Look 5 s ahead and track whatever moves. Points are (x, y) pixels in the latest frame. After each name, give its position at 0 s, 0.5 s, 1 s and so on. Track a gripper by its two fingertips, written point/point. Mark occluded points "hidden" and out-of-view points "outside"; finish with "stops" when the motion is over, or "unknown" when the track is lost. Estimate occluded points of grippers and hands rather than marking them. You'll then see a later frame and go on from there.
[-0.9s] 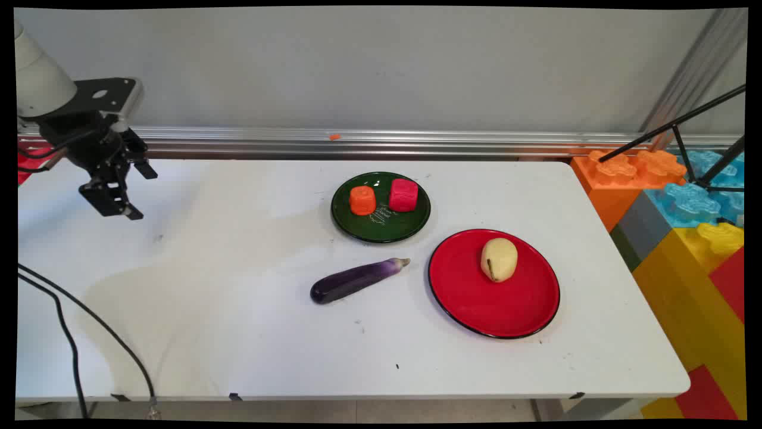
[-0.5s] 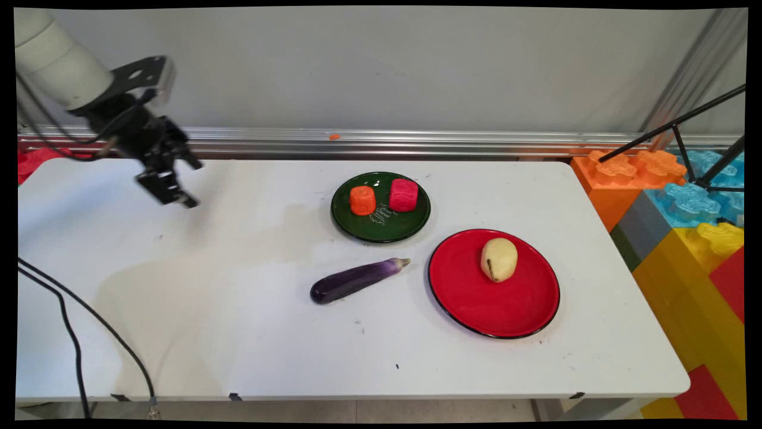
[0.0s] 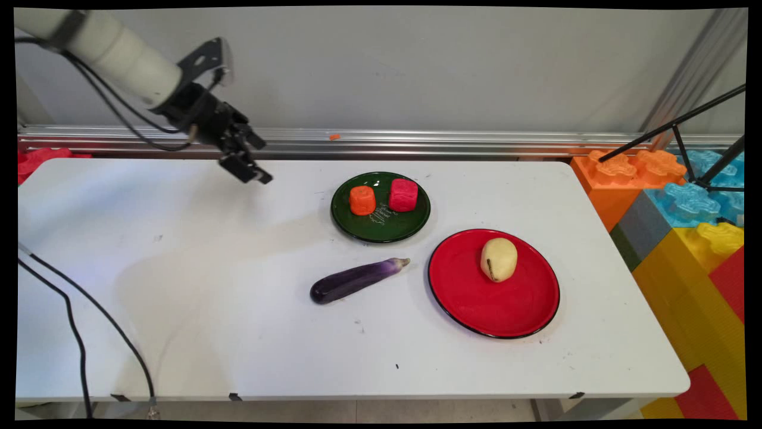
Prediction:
orange cylinder block: (362, 200) (362, 200) (362, 200) (362, 200) (362, 200) (363, 201) (366, 193) (373, 171) (387, 180) (405, 227) (405, 275)
black robot gripper: (268, 180)/(262, 145) (307, 185)/(298, 154) (334, 194)/(324, 165) (360, 202)/(350, 176) (368, 207)/(359, 183) (370, 204)/(362, 187) (374, 197)/(366, 180) (382, 174)/(374, 158) (398, 183)/(390, 165) (417, 232)/(408, 210) (418, 282)/(412, 259)

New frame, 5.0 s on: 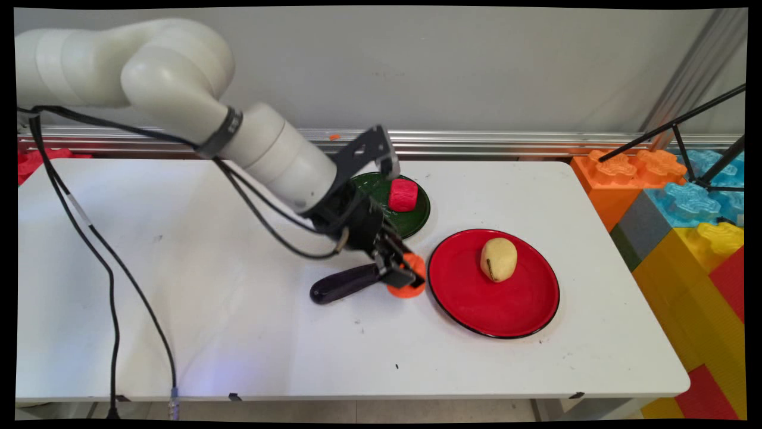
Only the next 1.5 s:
orange cylinder block: (405, 275) (393, 305) (381, 318) (373, 324)
black robot gripper: (418, 282)/(412, 259) (401, 314)/(399, 290) (389, 326)/(388, 302) (381, 334)/(380, 309)

